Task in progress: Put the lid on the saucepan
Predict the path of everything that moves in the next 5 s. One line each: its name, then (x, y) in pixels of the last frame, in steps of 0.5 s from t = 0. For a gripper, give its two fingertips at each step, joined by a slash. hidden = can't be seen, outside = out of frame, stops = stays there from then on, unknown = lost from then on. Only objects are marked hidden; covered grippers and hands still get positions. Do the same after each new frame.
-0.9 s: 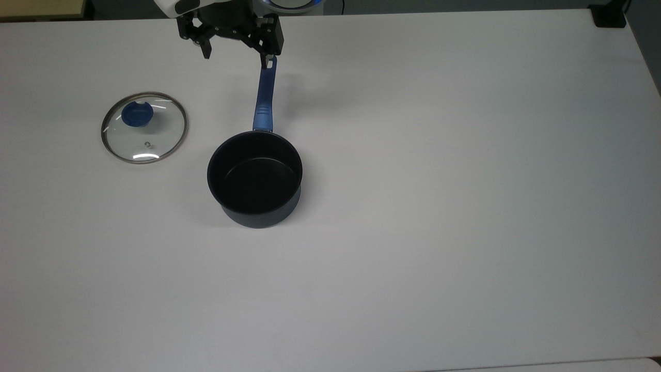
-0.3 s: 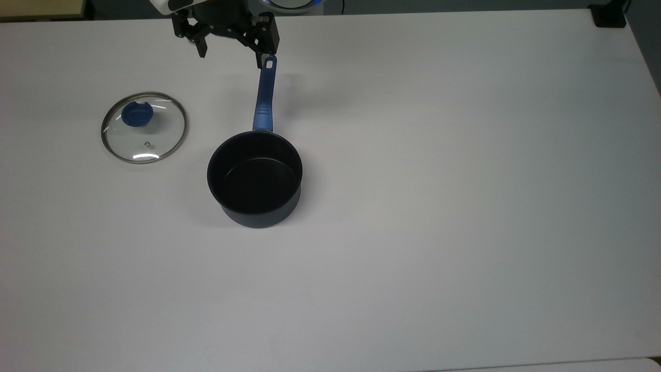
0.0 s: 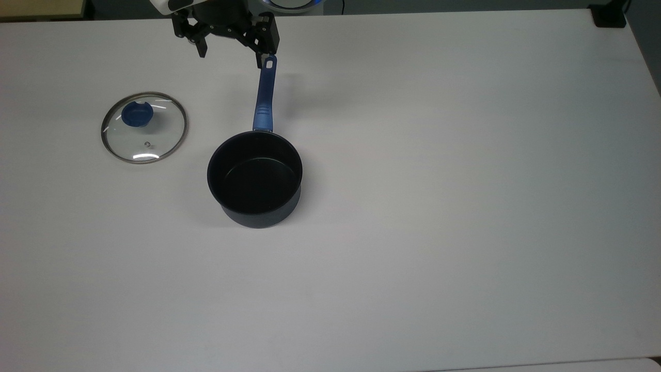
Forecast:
glass lid with blue knob: (145, 127) (145, 127) (145, 127) (145, 127) (145, 127) (145, 127) (145, 127) (142, 126) (128, 118) (116, 114) (182, 131)
gripper: (205, 52)/(257, 61) (184, 51)/(236, 61) (134, 52)/(184, 62) (98, 70)/(145, 82) (110, 96)/(154, 107) (119, 107)/(161, 113) (122, 112)/(159, 117) (125, 113)/(155, 117) (107, 99)/(138, 104) (89, 92)/(123, 99) (158, 110)/(193, 118)

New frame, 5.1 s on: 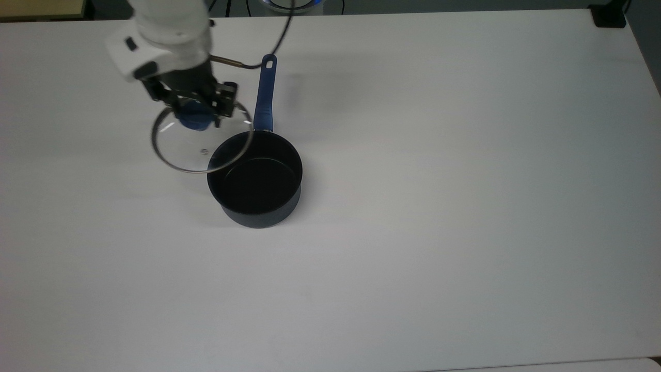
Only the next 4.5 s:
glass lid with blue knob: (202, 134) (252, 150) (254, 158) (253, 164) (253, 168) stops
gripper: (177, 113)/(212, 120) (234, 129)/(268, 136) (236, 138)/(269, 145) (236, 143)/(268, 153) (236, 147)/(269, 157) (237, 150)/(269, 160) (229, 146)/(276, 161) (213, 122)/(263, 138) (236, 51)/(289, 60) (228, 48)/(281, 54)

